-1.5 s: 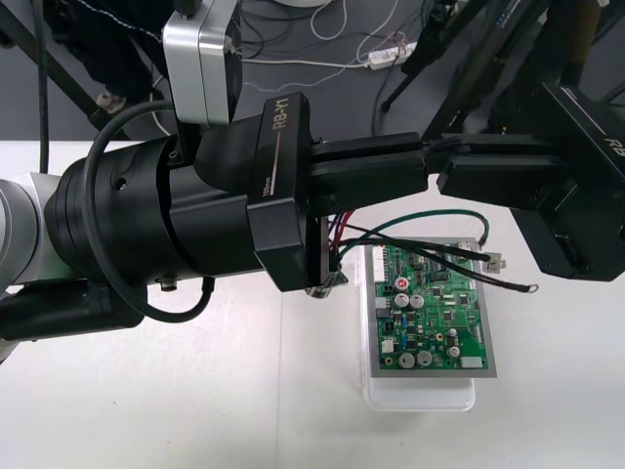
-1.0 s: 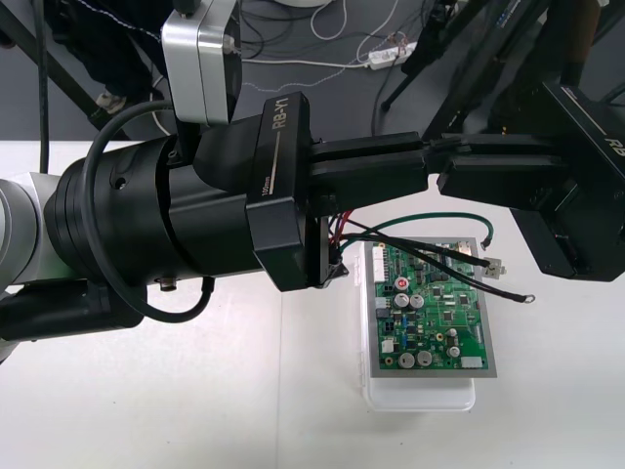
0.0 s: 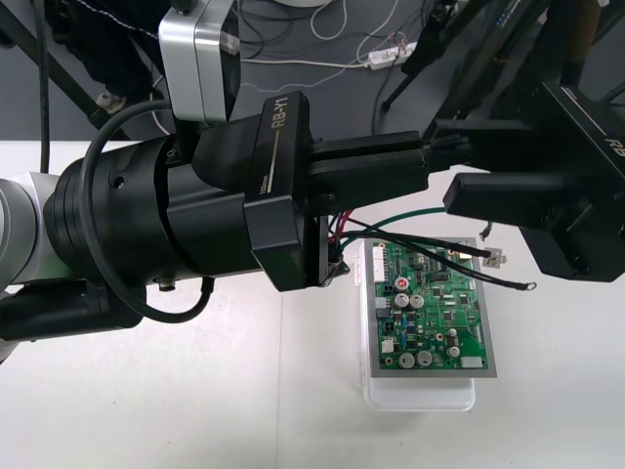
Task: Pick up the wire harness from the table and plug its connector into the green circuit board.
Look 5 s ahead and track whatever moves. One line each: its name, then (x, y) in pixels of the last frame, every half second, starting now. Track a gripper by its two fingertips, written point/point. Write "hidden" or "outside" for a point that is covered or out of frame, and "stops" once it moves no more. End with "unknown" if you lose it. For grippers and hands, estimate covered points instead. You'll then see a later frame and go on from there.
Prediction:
wire harness: (403, 231) (394, 229) (385, 227) (351, 241) (314, 259) (296, 277) (288, 293) (295, 304) (303, 315) (309, 322) (314, 324)
robot's left gripper: (417, 176)/(415, 167) (417, 176)/(415, 167) (397, 174)/(395, 166) (347, 198)/(347, 191) (305, 231)/(306, 224) (276, 256)/(276, 249) (269, 277)/(270, 271) (264, 304)/(265, 298) (291, 318)/(291, 313) (305, 315)/(306, 309) (319, 314)/(320, 309)
robot's right gripper: (450, 188)/(431, 140) (468, 264)/(418, 152) (466, 319)/(431, 212) (487, 319)/(461, 226) (497, 270)/(489, 190) (508, 273)/(500, 204) (522, 267)/(517, 203) (525, 284)/(514, 222) (513, 299)/(505, 238) (500, 312)/(492, 250) (500, 327)/(490, 266)

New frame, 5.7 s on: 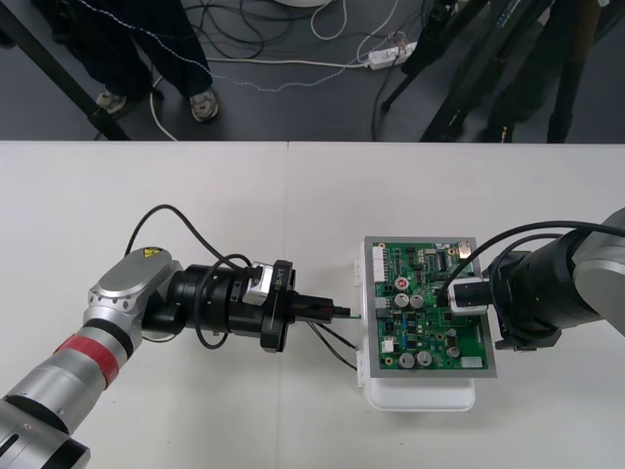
robot's left gripper: (326, 320)/(327, 315) (336, 310)/(337, 304) (339, 321)/(340, 315) (339, 323)/(339, 318) (344, 323)/(344, 317) (342, 320)/(342, 315) (342, 320)/(343, 314) (342, 320)/(343, 314) (339, 327)/(340, 321) (342, 324)/(342, 318) (348, 323)/(348, 318)

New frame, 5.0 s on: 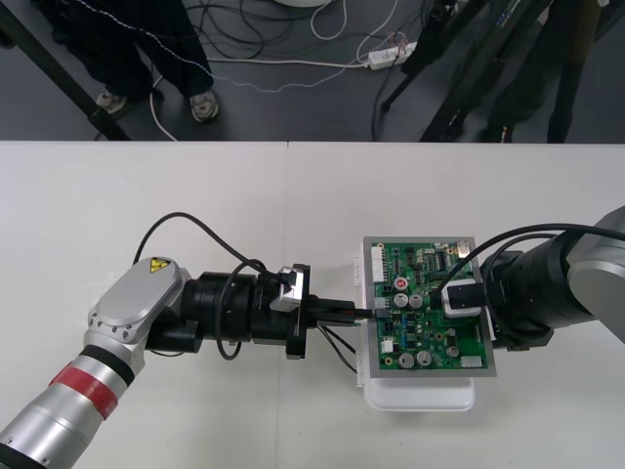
robot's left gripper: (348, 323)/(348, 318) (348, 323)/(348, 318) (352, 323)/(352, 318) (352, 323)/(352, 318) (352, 324)/(352, 318) (354, 323)/(354, 318) (355, 324)/(355, 319) (356, 323)/(356, 319) (357, 323)/(357, 319) (361, 324)/(361, 320) (363, 323)/(363, 319)

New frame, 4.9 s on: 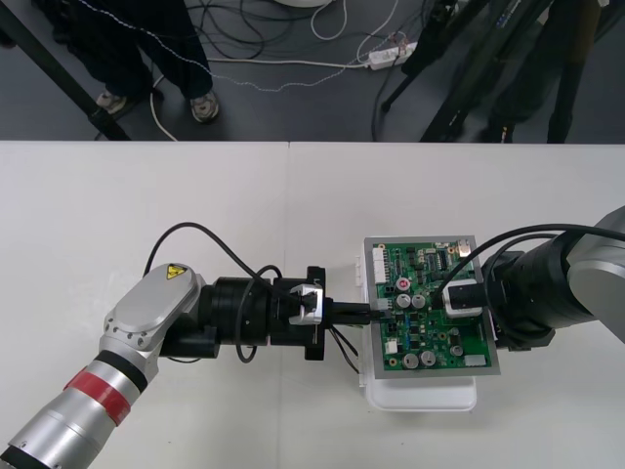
robot's left gripper: (363, 323)/(363, 319) (364, 323)/(364, 319) (364, 325)/(364, 318) (359, 336)/(358, 307) (320, 332)/(319, 302) (246, 292)/(248, 260) (197, 269)/(205, 231) (160, 230)/(166, 189) (158, 210)/(162, 169) stops
robot's right gripper: (491, 336)/(478, 275) (491, 336)/(478, 275) (492, 336)/(478, 275) (491, 336)/(478, 275) (491, 336)/(478, 276) (492, 335)/(479, 274) (516, 323)/(502, 260) (528, 294)/(513, 221) (533, 280)/(508, 197) (527, 267)/(501, 179) (529, 266)/(502, 177)

